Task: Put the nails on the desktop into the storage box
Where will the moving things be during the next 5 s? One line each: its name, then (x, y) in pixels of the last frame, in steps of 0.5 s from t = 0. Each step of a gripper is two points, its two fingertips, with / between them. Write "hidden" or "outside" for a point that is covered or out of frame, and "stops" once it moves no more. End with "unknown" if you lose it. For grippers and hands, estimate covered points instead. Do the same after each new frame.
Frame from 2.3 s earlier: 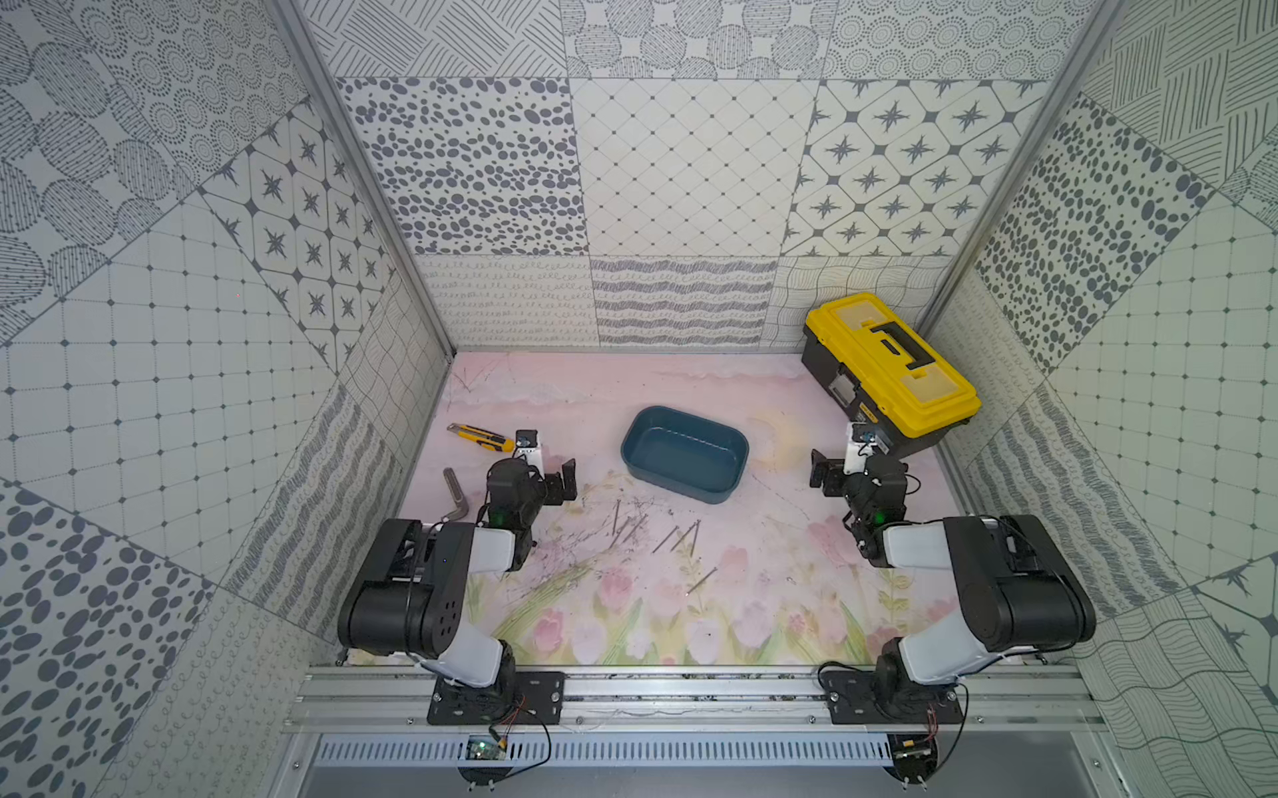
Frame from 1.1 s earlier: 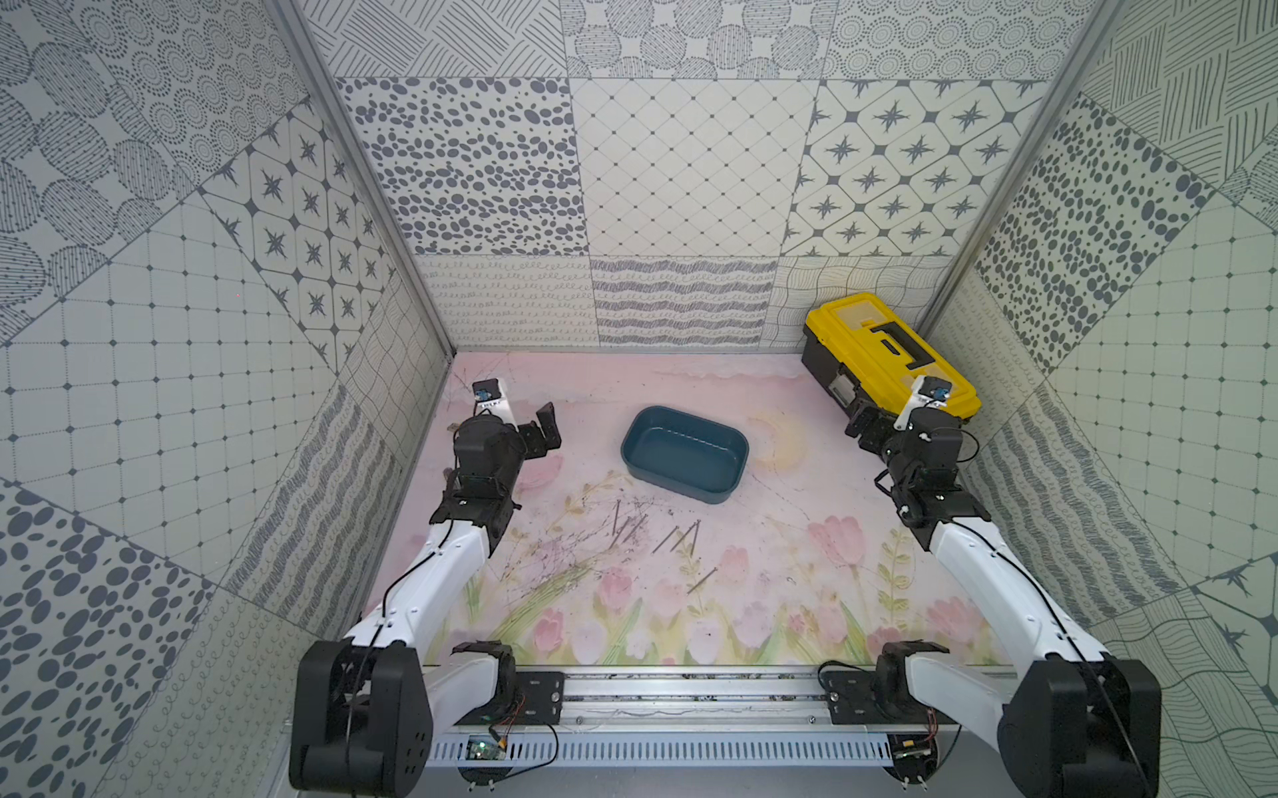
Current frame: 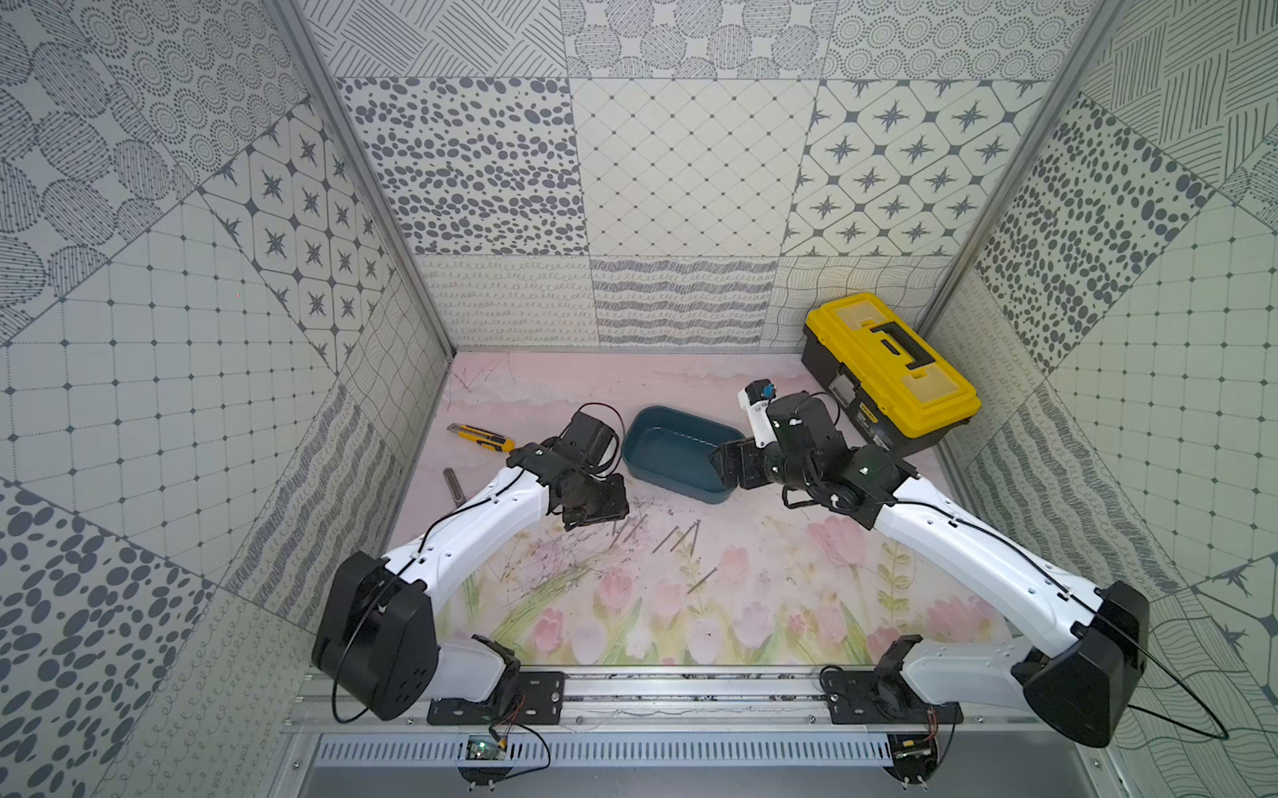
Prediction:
thin metal nail: (615, 517) (615, 517) (615, 517) (615, 517) (615, 517) (615, 517) (615, 517) (614, 518) (611, 518) (609, 507) (619, 457)
robot's left gripper: (607, 514)/(627, 510) (611, 523)/(624, 522) (614, 512)/(621, 512) (613, 512)/(622, 512) (614, 511)/(622, 512) (615, 511)/(622, 511) (615, 511)/(620, 511) (616, 511)/(618, 511) (613, 513)/(614, 513) (611, 495)/(613, 495) (627, 436)/(628, 437)

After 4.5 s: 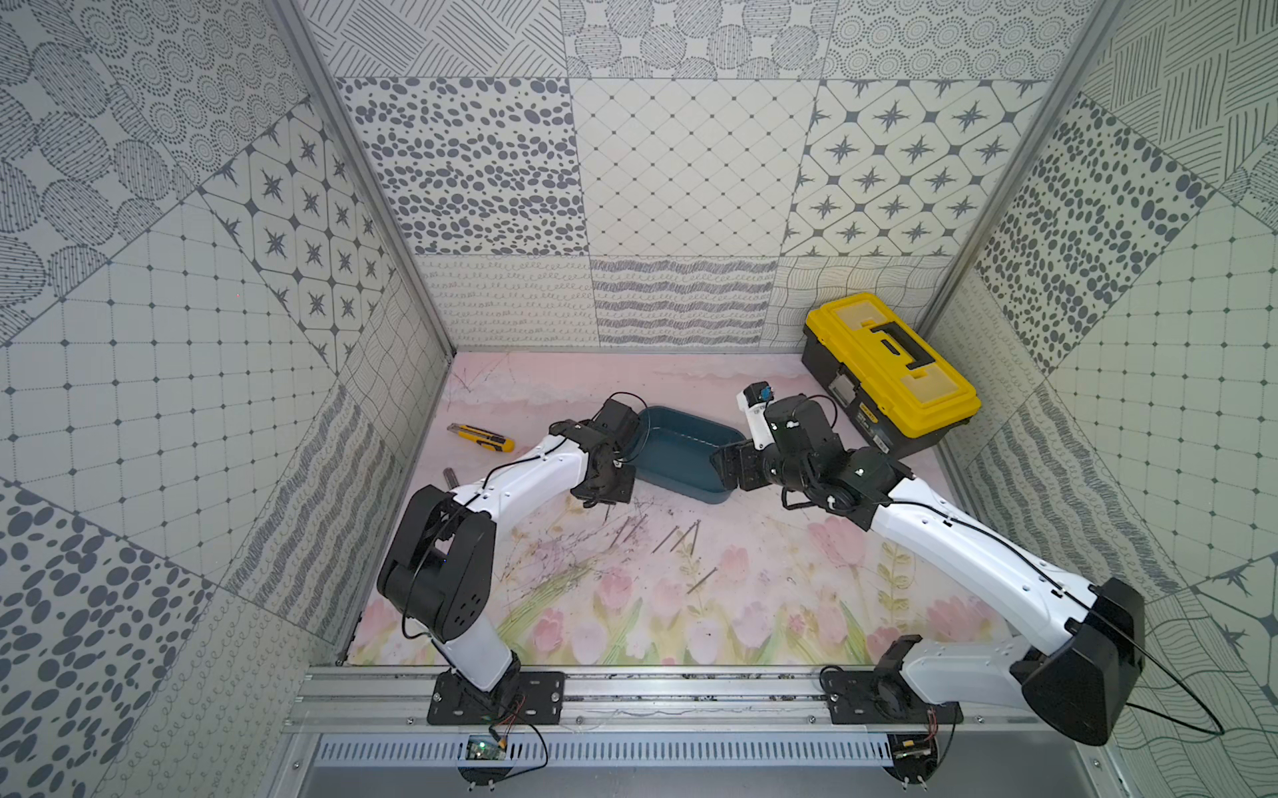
thin metal nail: (609, 507) (619, 457) (631, 451) (644, 446) stops
robot's left gripper: (611, 495)/(613, 495) (627, 437)/(628, 437) (651, 425)/(653, 426) (660, 429)/(662, 429) (657, 433)/(658, 434) (656, 436)/(657, 437) (654, 441)/(656, 442) (654, 443)/(655, 443) (652, 442)/(657, 444) (654, 431)/(663, 434) (650, 413)/(661, 416)

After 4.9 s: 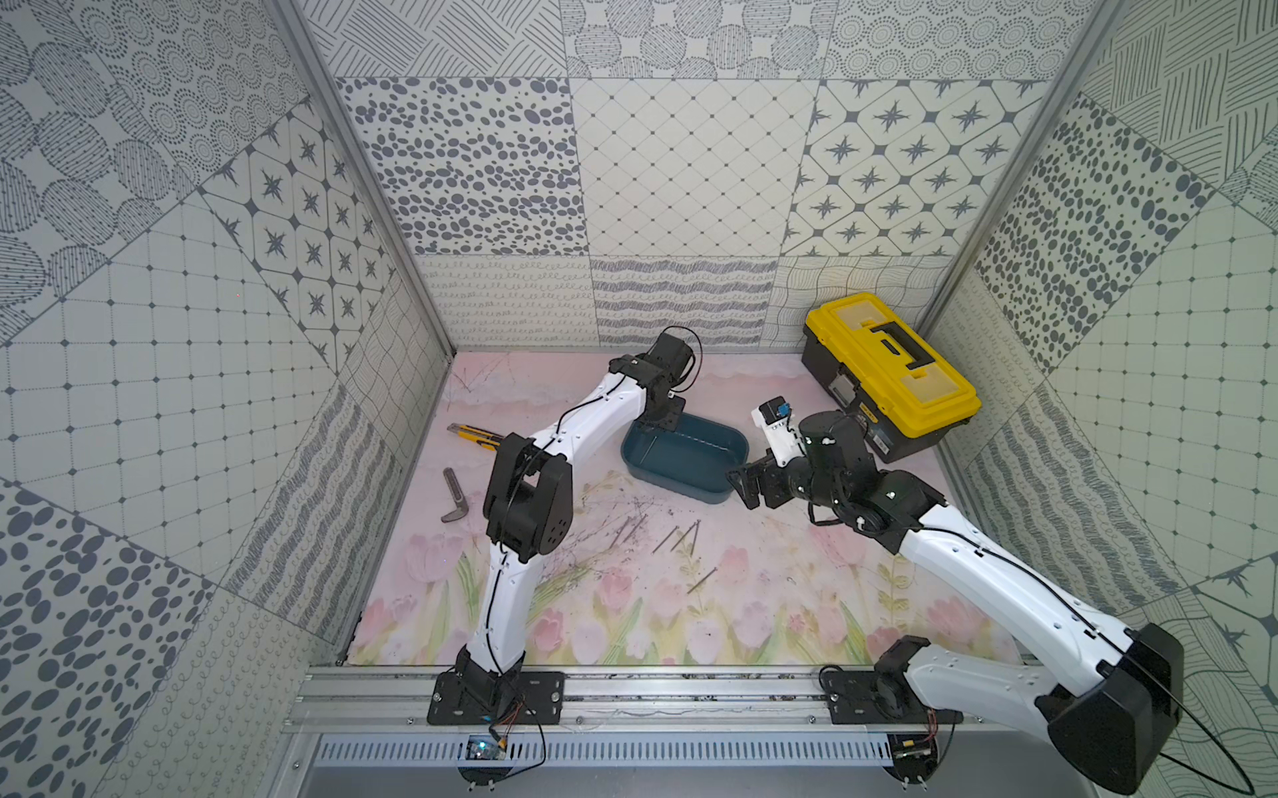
robot's left gripper: (653, 416)/(664, 420) (624, 441)/(638, 444) (608, 517)/(622, 520) (620, 532)/(632, 535) (623, 528)/(634, 531) (620, 523)/(630, 526) (620, 527)/(630, 530) (618, 526)/(628, 529) (620, 528)/(624, 529) stops
robot's right gripper: (725, 474)/(767, 454) (704, 498)/(738, 468) (681, 538)/(710, 499) stops

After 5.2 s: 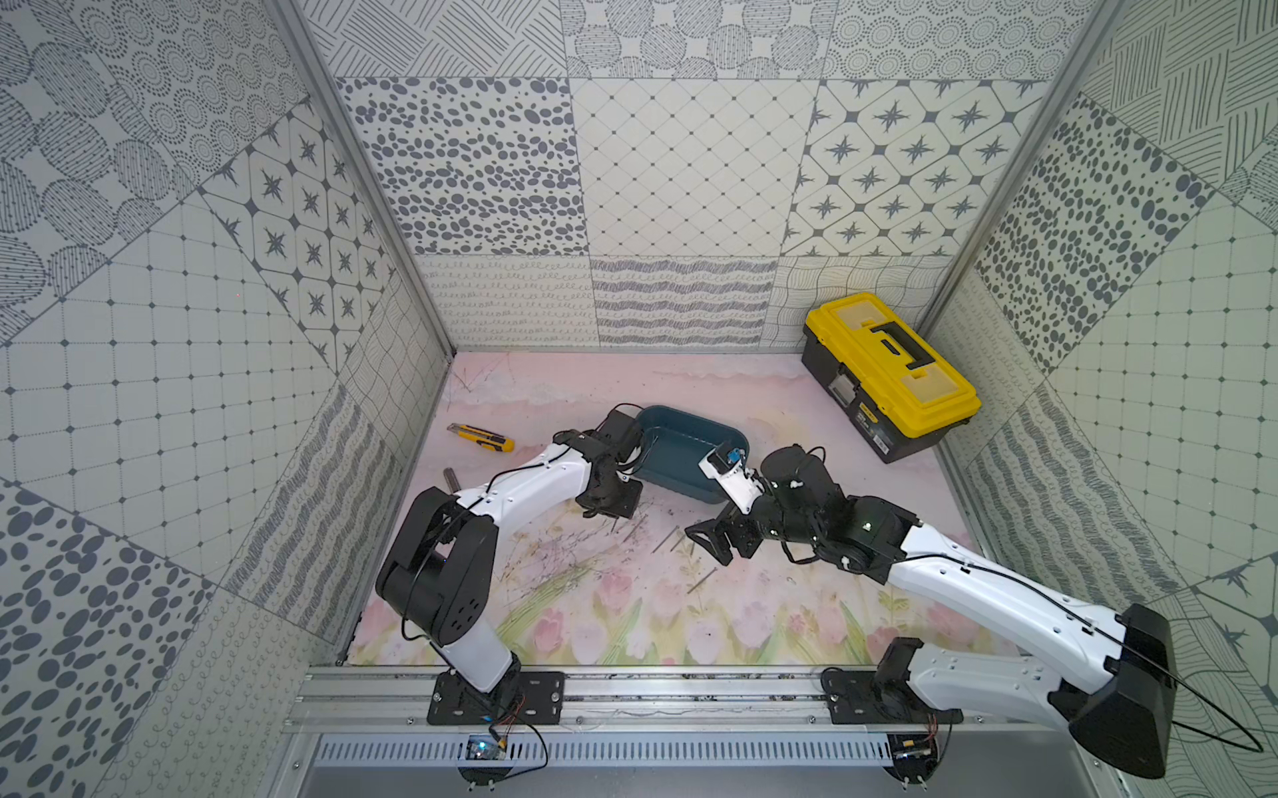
thin metal nail: (617, 519) (633, 488) (650, 457) (663, 449) stops
robot's left gripper: (620, 510)/(621, 510) (638, 462)/(640, 463) (659, 437)/(661, 438) (669, 439)/(670, 440) (675, 434)/(676, 434) (671, 443)/(672, 443) (664, 446)/(665, 447) stops
robot's right gripper: (686, 533)/(717, 494) (694, 525)/(727, 488) (702, 516)/(737, 481) stops

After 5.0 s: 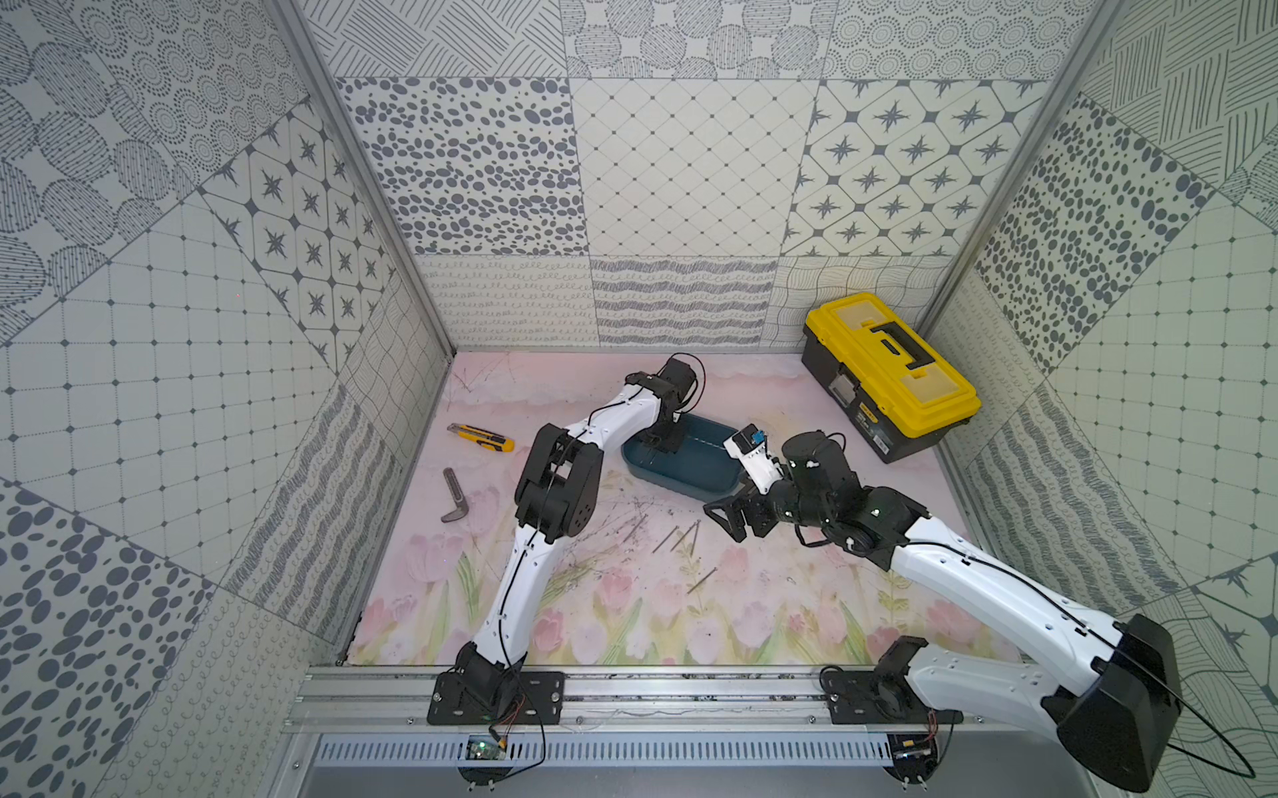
robot's left gripper: (658, 444)/(667, 447) (666, 428)/(677, 433) (653, 420)/(665, 425) (613, 479)/(627, 483) (622, 513)/(636, 517) (636, 527)/(647, 531) stops
robot's right gripper: (705, 509)/(739, 479) (705, 509)/(739, 479) (708, 494)/(744, 464) (702, 511)/(735, 483) (674, 564)/(699, 524) (680, 571)/(705, 531) stops

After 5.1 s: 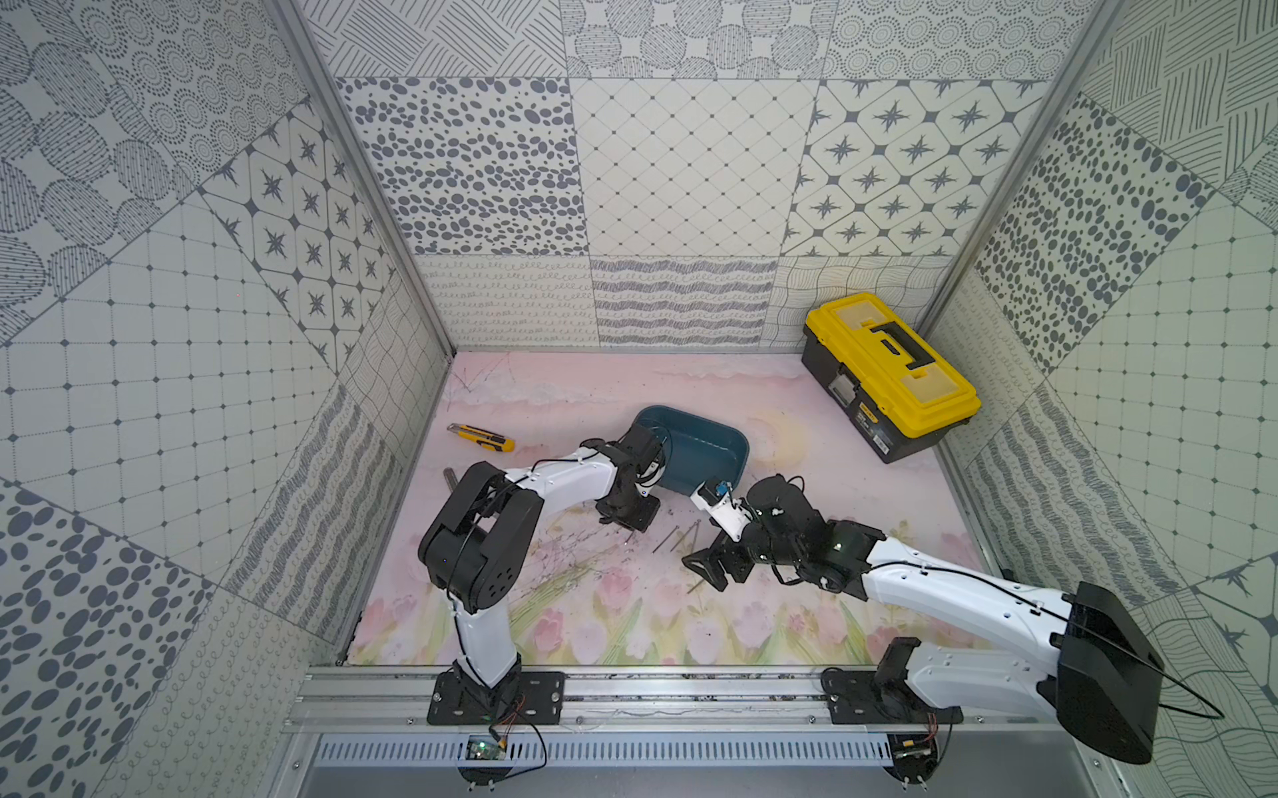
thin metal nail: (633, 529) (633, 523) (633, 513) (648, 479) (665, 449) stops
robot's left gripper: (639, 525)/(640, 526) (638, 520)/(639, 520) (641, 501)/(642, 502) (656, 461)/(657, 461) (673, 436)/(674, 437) stops
robot's right gripper: (683, 563)/(711, 523) (684, 562)/(712, 523) (690, 558)/(720, 518) (701, 531)/(736, 498) (712, 514)/(750, 485) stops

